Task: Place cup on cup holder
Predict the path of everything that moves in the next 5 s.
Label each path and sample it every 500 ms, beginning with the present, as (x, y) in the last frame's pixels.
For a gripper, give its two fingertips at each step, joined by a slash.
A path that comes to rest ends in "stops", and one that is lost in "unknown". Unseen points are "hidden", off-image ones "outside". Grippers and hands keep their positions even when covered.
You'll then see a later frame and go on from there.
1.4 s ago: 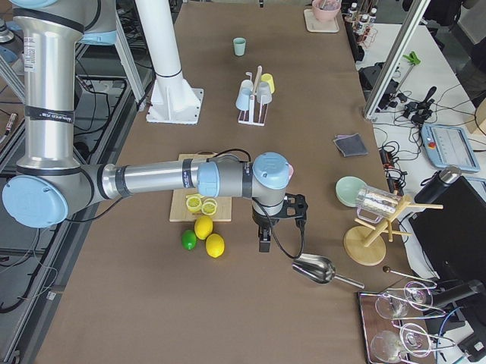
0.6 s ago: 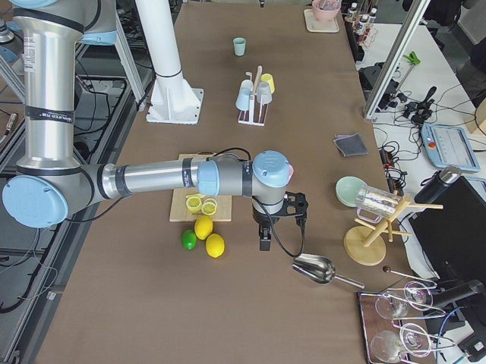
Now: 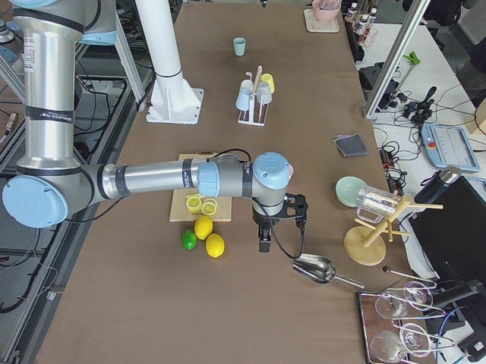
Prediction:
robot's left gripper: (261, 1)/(263, 6) (261, 1)/(263, 6) (262, 0)/(264, 5) outside/(266, 5) (268, 0)/(269, 6) (274, 7)/(274, 12) (279, 20)/(277, 26) (282, 25)/(279, 34) (278, 31)/(275, 41) (279, 32)/(273, 41) (283, 34)/(277, 42)
robot's right gripper: (264, 222)/(264, 248) (264, 222)/(264, 248) (265, 220)/(265, 246) (277, 209)/(280, 234) (298, 170)/(302, 190) (295, 143)/(299, 161) (297, 146)/(301, 162) (304, 153)/(311, 169) (306, 157)/(314, 173) (298, 159)/(305, 175) (289, 161)/(296, 177)

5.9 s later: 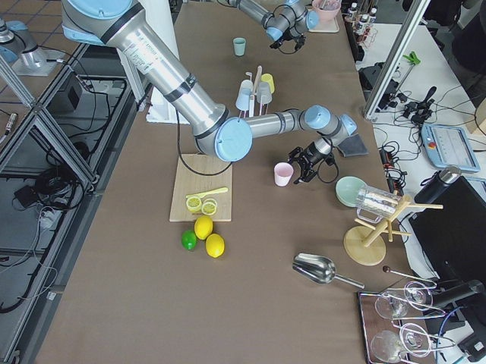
pink cup: (283, 174) (283, 174) (283, 174) (283, 174) (283, 174) (283, 174) (283, 174) (284, 173) (288, 168) (292, 163) (292, 148)
robot's left gripper: (276, 37)/(270, 46) (272, 37)/(265, 47) (270, 38)/(262, 47) (268, 40)/(260, 48) (265, 41)/(257, 49) (262, 43)/(253, 50) (260, 42)/(250, 48) (256, 42)/(247, 47) (254, 42)/(246, 47) (251, 40)/(243, 45) (250, 40)/(241, 45)
robot's right gripper: (285, 167)/(293, 183) (284, 168)/(293, 184) (282, 169)/(291, 184) (280, 172)/(289, 187) (280, 172)/(289, 188) (281, 171)/(290, 186) (280, 172)/(289, 187) (278, 172)/(287, 187) (279, 174)/(285, 185) (286, 163)/(293, 173) (293, 147)/(300, 157)

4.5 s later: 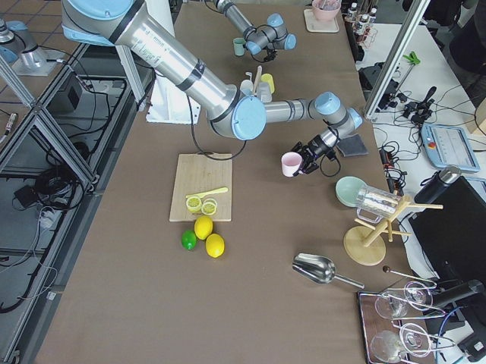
pink cup: (292, 164) (292, 149) (293, 135) (294, 121) (294, 113) (293, 106) stops
mint green cup: (239, 46) (239, 46) (238, 46) (238, 46) (237, 46) (237, 46) (237, 46) (236, 46) (237, 45) (247, 40) (262, 33)
robot's left gripper: (252, 40)/(243, 45) (250, 40)/(241, 45) (247, 40)/(238, 45) (245, 41)/(236, 46) (244, 41)/(235, 46) (241, 40)/(233, 45) (239, 40)/(231, 45) (237, 40)/(230, 44) (236, 39)/(230, 43) (247, 34)/(240, 38) (263, 29)/(256, 33)
robot's right gripper: (286, 164)/(292, 175) (293, 148)/(300, 158) (298, 133)/(305, 143) (294, 120)/(302, 130) (293, 105)/(301, 116) (295, 102)/(303, 112) stops

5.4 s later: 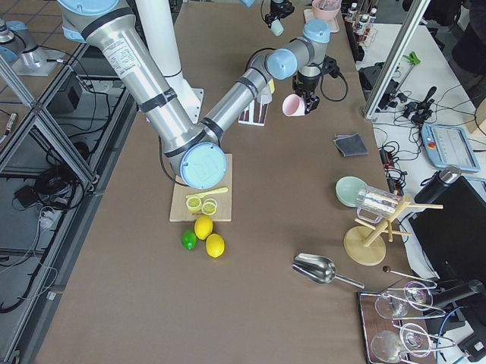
pink cup: (295, 106) (295, 105) (296, 104) (296, 104) (297, 104) (298, 107) (298, 104) (299, 101) (301, 95) (303, 90) (303, 86)
mint green cup: (276, 27) (287, 18) (288, 15) (287, 12) (282, 12) (267, 17) (262, 22) (259, 30) (258, 43) (255, 54) (252, 57)
robot's left gripper: (276, 22)/(269, 27) (288, 15)/(280, 21) (292, 7)/(283, 14) (294, 3)/(285, 10) (285, 12)/(275, 19) (271, 17)/(260, 22) (263, 22)/(252, 26) (264, 31)/(253, 35) (262, 44)/(252, 48) (260, 56)/(249, 59) (251, 61)/(240, 64)
robot's right gripper: (298, 102)/(306, 113) (298, 101)/(306, 112) (299, 100)/(307, 111) (299, 100)/(307, 111) (300, 100)/(309, 111) (302, 102)/(310, 112) (301, 97)/(310, 107) (303, 94)/(312, 103) (304, 87)/(314, 96) (306, 79)/(316, 88) (306, 75)/(317, 83)

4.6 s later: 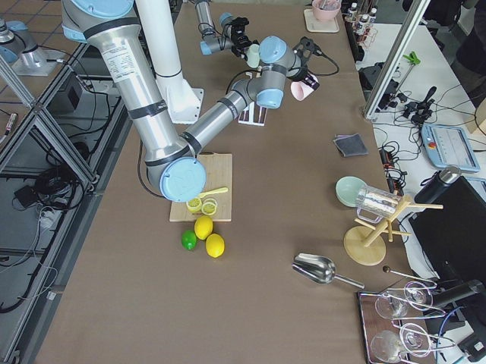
pink cup: (303, 89) (303, 85) (303, 82) (299, 78) (291, 75) (284, 74) (278, 76) (271, 78) (274, 81) stops
mint green cup: (254, 55) (252, 57) (251, 58) (250, 60) (250, 61) (251, 62) (251, 63) (251, 63) (249, 72) (247, 80) (246, 80)
robot's left gripper: (258, 57)/(247, 60) (251, 61)/(240, 64) (252, 60)/(241, 63) (254, 61)/(244, 65) (255, 63)/(244, 67) (256, 64)/(244, 68) (256, 64)/(244, 68) (256, 64)/(245, 68) (257, 64)/(244, 69) (258, 63)/(243, 68) (263, 48)/(248, 54)
robot's right gripper: (306, 78)/(316, 87) (306, 74)/(317, 83) (306, 72)/(317, 80) (302, 68)/(312, 77) (292, 65)/(301, 74) (281, 60)/(291, 70) (263, 64)/(273, 73) (264, 68)/(274, 76) (274, 69)/(284, 77) (275, 74)/(285, 81) (272, 73)/(283, 81)

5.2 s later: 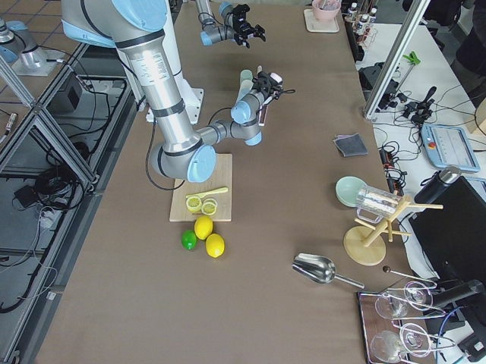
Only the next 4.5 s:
pink cup: (273, 83) (270, 85) (268, 87) (266, 91) (264, 99) (264, 100) (264, 100) hidden hidden hidden
robot's left gripper: (264, 41)/(249, 48) (276, 26)/(265, 37) (286, 22)/(278, 35) (287, 26)/(281, 36) (291, 18)/(285, 28) (292, 5)/(289, 13) outside outside outside outside
robot's right gripper: (271, 74)/(281, 82) (266, 77)/(277, 85) (265, 77)/(276, 85) (265, 78)/(275, 85) (264, 76)/(279, 87) (288, 80)/(303, 92) (312, 92)/(324, 105) (316, 108)/(325, 121) (307, 133)/(312, 146) (298, 152)/(299, 168)

